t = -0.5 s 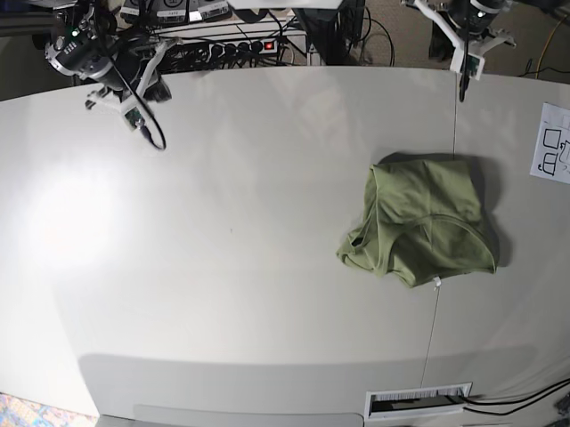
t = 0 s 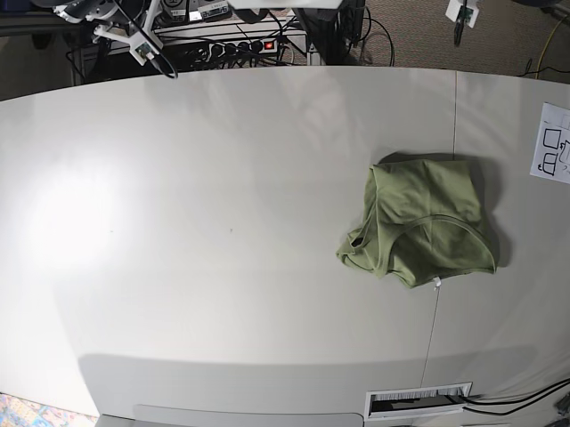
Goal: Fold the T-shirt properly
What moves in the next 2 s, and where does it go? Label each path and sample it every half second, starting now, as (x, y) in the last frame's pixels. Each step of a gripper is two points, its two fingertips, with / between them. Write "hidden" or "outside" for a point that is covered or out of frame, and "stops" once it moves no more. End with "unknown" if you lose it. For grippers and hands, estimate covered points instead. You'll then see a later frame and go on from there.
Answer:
robot's right gripper: (164, 7)/(164, 8) outside outside (208, 0)/(208, 0) (207, 2)/(207, 2)

